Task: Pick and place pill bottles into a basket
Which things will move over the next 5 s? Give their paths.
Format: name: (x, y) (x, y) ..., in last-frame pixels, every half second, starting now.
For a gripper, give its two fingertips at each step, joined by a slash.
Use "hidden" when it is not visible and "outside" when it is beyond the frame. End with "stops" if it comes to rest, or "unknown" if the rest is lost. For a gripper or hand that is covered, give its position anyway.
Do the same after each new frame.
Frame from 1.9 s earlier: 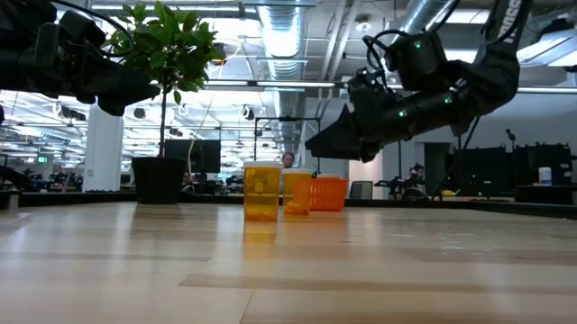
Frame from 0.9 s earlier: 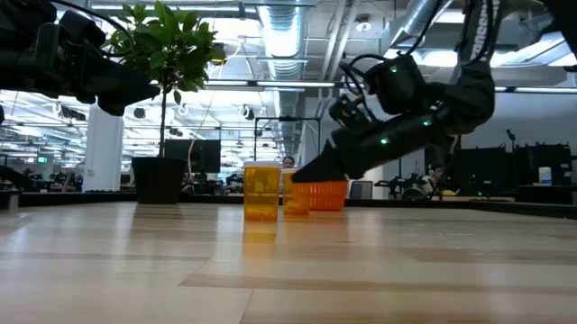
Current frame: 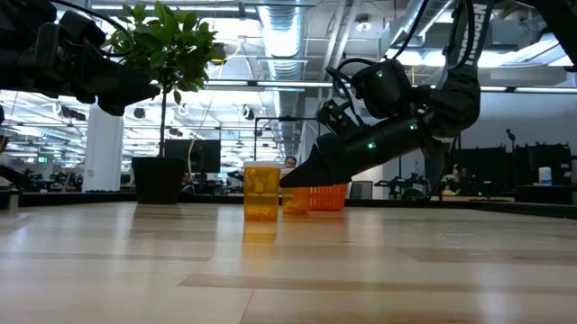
amber pill bottle with white cap: (296, 192) (296, 192) (295, 181) (296, 190) (303, 192) (303, 192) (303, 192) (303, 192) (302, 184) (307, 167) (320, 135)
robot's right gripper: (280, 183)/(288, 183) (281, 182)/(287, 182) (280, 157)/(286, 159) (297, 128)/(301, 131) (293, 149)/(299, 152) (291, 172)/(300, 172) (295, 181)/(303, 180) (293, 176)/(299, 176) (291, 173)/(297, 173) (294, 150)/(300, 152) (312, 121)/(318, 123)

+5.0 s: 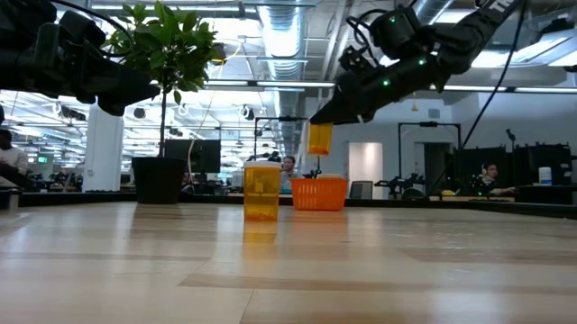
amber pill bottle with white cap: (320, 135) (323, 139) (325, 148) (327, 157) (328, 165) (328, 167) (328, 167) hidden hidden hidden hidden
robot's right gripper: (311, 122)/(317, 124) (315, 128)/(322, 129) (314, 152)/(321, 151) (317, 155)/(324, 154) (318, 157)/(325, 157) (318, 157)/(325, 157) (318, 158)/(325, 157) (320, 159)/(327, 159) (318, 151)/(325, 150) (322, 110)/(325, 115) (375, 125)/(376, 135)

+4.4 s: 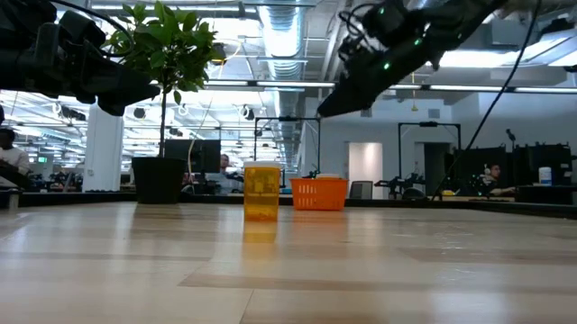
robot's left gripper: (159, 93)/(150, 83) (159, 94)/(150, 84) (161, 70)/(153, 54) (156, 21)/outside (198, 78)/(190, 61) (210, 126)/(206, 117) (225, 184)/(220, 184) (235, 182)/(232, 182) (234, 185)/(230, 183) (244, 177)/(238, 177) (255, 177)/(249, 178)
robot's right gripper: (317, 112)/(321, 116) (369, 121)/(369, 133) (412, 129)/(412, 141) (414, 132)/(414, 139) (421, 141)/(421, 147) stops

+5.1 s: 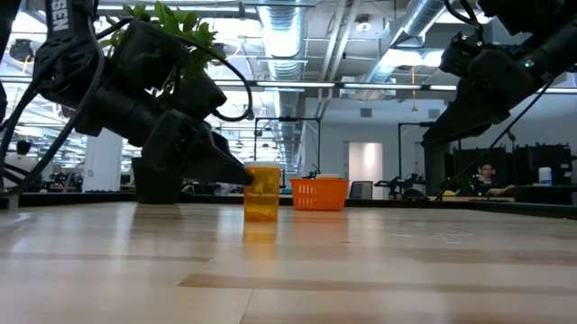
amber pill bottle with white cap: (261, 192) (261, 192) (261, 192) (261, 192) (263, 190) (271, 175) (290, 148) (302, 140) (303, 143) stops
robot's left gripper: (257, 176)/(251, 177) (268, 172)/(260, 171) (268, 173)/(260, 173) (269, 173)/(260, 173) (267, 173)/(262, 173) (275, 161)/(272, 161) (284, 136)/(288, 135) (304, 129)/(310, 128) (298, 137)/(305, 136) (298, 137)/(306, 135) (294, 138)/(303, 135)

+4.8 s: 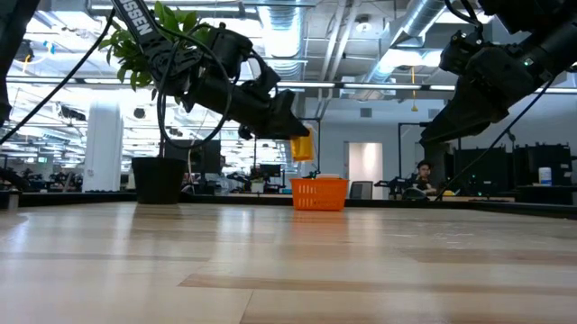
amber pill bottle with white cap: (302, 143) (304, 153) (307, 162) (308, 171) (307, 179) (307, 187) (307, 193) stops
robot's left gripper: (296, 137)/(305, 135) (293, 139)/(303, 136) (303, 156)/(314, 154) (301, 164)/(312, 164) (302, 164)/(314, 164) (300, 165)/(315, 164) (286, 125)/(299, 122) (210, 45)/(214, 31) (177, 88)/(175, 70) (169, 105)/(173, 93) (167, 117)/(170, 109)
robot's right gripper: (423, 136)/(421, 143) (422, 135)/(420, 142) (422, 135)/(420, 142) (423, 136)/(421, 143) (423, 136)/(421, 143) (423, 136)/(421, 143) (416, 135)/(417, 139) (483, 12)/(470, 34) (472, 52)/(462, 69) (462, 99)/(457, 112) (458, 94)/(453, 109)

